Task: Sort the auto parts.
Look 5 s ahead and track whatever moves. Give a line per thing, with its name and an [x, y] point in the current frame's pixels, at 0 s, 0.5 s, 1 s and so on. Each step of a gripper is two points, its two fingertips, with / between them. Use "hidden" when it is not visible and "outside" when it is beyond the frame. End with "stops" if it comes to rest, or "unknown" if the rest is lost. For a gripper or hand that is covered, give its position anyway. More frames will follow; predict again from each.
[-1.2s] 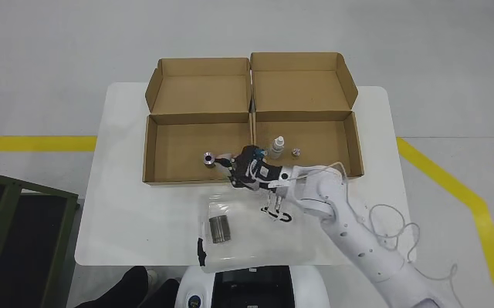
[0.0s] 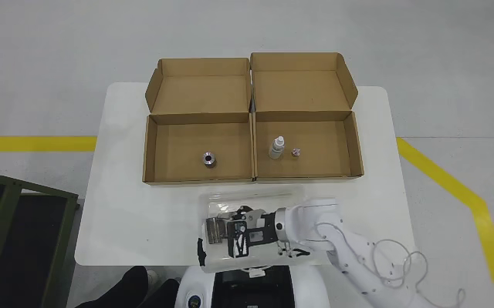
dark metal cylinder: [216, 230] [216, 230] [216, 230] [217, 227] [219, 222] [220, 218] [221, 221] [226, 218] [225, 207] [222, 184] [223, 165]
robot's right gripper: [222, 240]/[221, 213] [228, 253]/[225, 201] [223, 252]/[224, 201] [223, 232]/[229, 195] [232, 230]/[240, 199] [226, 226]/[232, 203] [225, 213]/[226, 212] [229, 211]/[229, 210] [231, 209]/[231, 208] [225, 172]/[225, 171] [223, 157]/[223, 156]

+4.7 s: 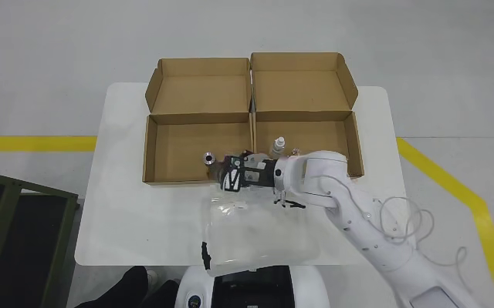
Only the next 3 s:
dark metal cylinder: [221, 172] [224, 162] [228, 159] stops
robot's right gripper: [223, 166]/[223, 164] [226, 154]/[226, 153] [235, 154]/[235, 153] [229, 170]/[234, 132] [222, 174]/[232, 124] [228, 181]/[249, 123] [293, 166]/[333, 122]

